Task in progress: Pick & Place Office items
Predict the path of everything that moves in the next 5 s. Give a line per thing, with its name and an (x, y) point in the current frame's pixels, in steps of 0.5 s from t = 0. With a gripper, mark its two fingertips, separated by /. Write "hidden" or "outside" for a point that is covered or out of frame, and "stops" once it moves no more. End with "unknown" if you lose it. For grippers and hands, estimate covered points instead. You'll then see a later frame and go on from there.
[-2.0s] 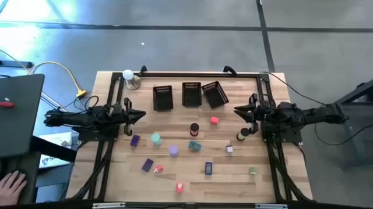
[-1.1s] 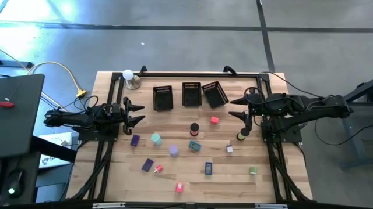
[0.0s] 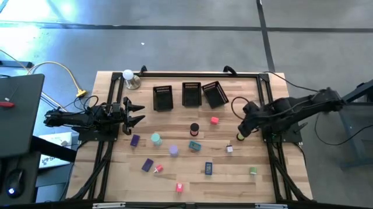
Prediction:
green spool with black ends: (242, 134) (242, 134) (242, 134) (242, 134) (242, 134) hidden (231, 145) (230, 146) hidden hidden hidden
small white cube: (230, 149) (230, 149) (230, 149) (230, 149) (230, 149) (230, 149) (227, 151) (223, 153) hidden hidden hidden
robot's right gripper: (241, 126)/(247, 121) (243, 129)/(250, 125) (230, 130)/(236, 124) (226, 131)/(232, 125) (228, 131)/(237, 124) (238, 134)/(247, 127) (239, 135)/(248, 129) (235, 139)/(242, 131) (235, 145)/(235, 133) (238, 147)/(236, 138) (238, 146)/(237, 140)

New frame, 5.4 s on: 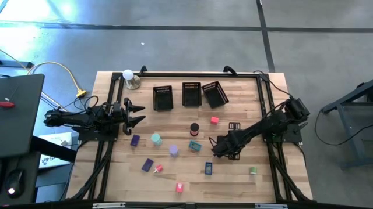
green spool with black ends: hidden (192, 137) (181, 136) (178, 135) (176, 135) (175, 134) (175, 134) stops
robot's left gripper: (146, 110)/(147, 118) (145, 111)/(145, 120) (149, 119)/(145, 132) (165, 127)/(161, 142) (168, 124)/(166, 140) (170, 121)/(169, 136) (173, 125)/(173, 141) (179, 124)/(180, 140) (180, 126)/(180, 139) stops
robot's right gripper: (233, 141)/(233, 135) (202, 138)/(203, 131) (184, 139)/(185, 132) (177, 138)/(178, 131) stops

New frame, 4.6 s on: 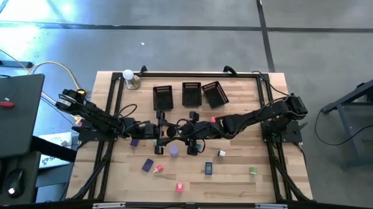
green spool with black ends: (172, 133) (172, 134) (171, 133) (167, 121) (155, 94) (158, 91) (159, 91) (159, 92) stops
robot's left gripper: (180, 128)/(180, 137) (180, 129)/(180, 138) (180, 127)/(180, 136) (172, 112)/(175, 121) (159, 85)/(164, 90) (161, 83)/(166, 86) (161, 83)/(166, 86) (158, 83)/(163, 86) (160, 86)/(165, 90) (161, 85)/(166, 89) (161, 82)/(167, 87)
robot's right gripper: (176, 138)/(177, 130) (179, 139)/(180, 130) (181, 138)/(183, 129) (188, 134)/(191, 126) (193, 139)/(197, 131) (196, 139)/(199, 131) (196, 139)/(200, 131) (194, 140)/(198, 132) (193, 141)/(197, 133) stops

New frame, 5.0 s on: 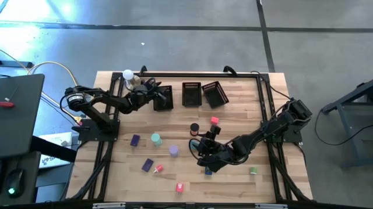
robot's left gripper: (161, 82)/(167, 87) (162, 81)/(167, 86) (161, 78)/(169, 86) (161, 91)/(165, 101) (162, 107)/(163, 118) (162, 114)/(162, 126) (161, 118)/(161, 130) (161, 121)/(161, 133) (161, 125)/(160, 137) stops
robot's right gripper: (193, 144)/(197, 136) (193, 145)/(196, 137) (192, 147)/(195, 139) (193, 153)/(195, 144) (190, 152)/(193, 143) (190, 133)/(193, 127) (189, 131)/(193, 124) (205, 124)/(210, 117) (213, 121)/(217, 116) (212, 118)/(215, 113) (210, 121)/(214, 114)

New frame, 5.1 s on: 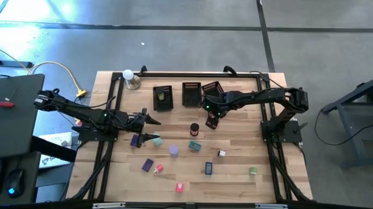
robot's left gripper: (161, 124)/(160, 136) (161, 124)/(160, 136) (161, 124)/(160, 136) (161, 124)/(160, 136) (160, 128)/(158, 141) (161, 123)/(160, 135) (162, 115)/(161, 127) (161, 110)/(160, 121) stops
robot's right gripper: (210, 122)/(214, 114) (212, 123)/(216, 114) (212, 125)/(216, 116) (213, 125)/(216, 120) (219, 124)/(221, 120) (213, 99)/(216, 96) (212, 90)/(216, 87) (213, 92)/(216, 89) (210, 94)/(215, 90) (206, 90)/(215, 83) (204, 107)/(209, 96)

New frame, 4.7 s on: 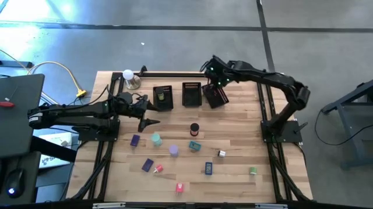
teal rectangular box: (195, 146) (195, 146) (195, 146) (195, 146) (195, 146) (195, 146) (195, 146) (195, 146) (198, 141) (198, 116) (193, 98)
robot's left gripper: (161, 110)/(160, 121) (161, 110)/(160, 121) (161, 111)/(160, 121) (162, 115)/(160, 126) (162, 120)/(160, 130) (163, 122)/(161, 132) (163, 123)/(161, 133) (162, 129)/(159, 140) (161, 133)/(157, 144) (162, 135)/(159, 146) (163, 135)/(160, 146)
robot's right gripper: (203, 94)/(211, 85) (210, 120)/(214, 109) (207, 138)/(210, 126) (202, 150)/(204, 139) (198, 157)/(199, 145) (197, 155)/(199, 144) (195, 154)/(197, 143) (196, 151)/(197, 146) (199, 146)/(201, 141) (200, 119)/(202, 114) (194, 99)/(197, 95)

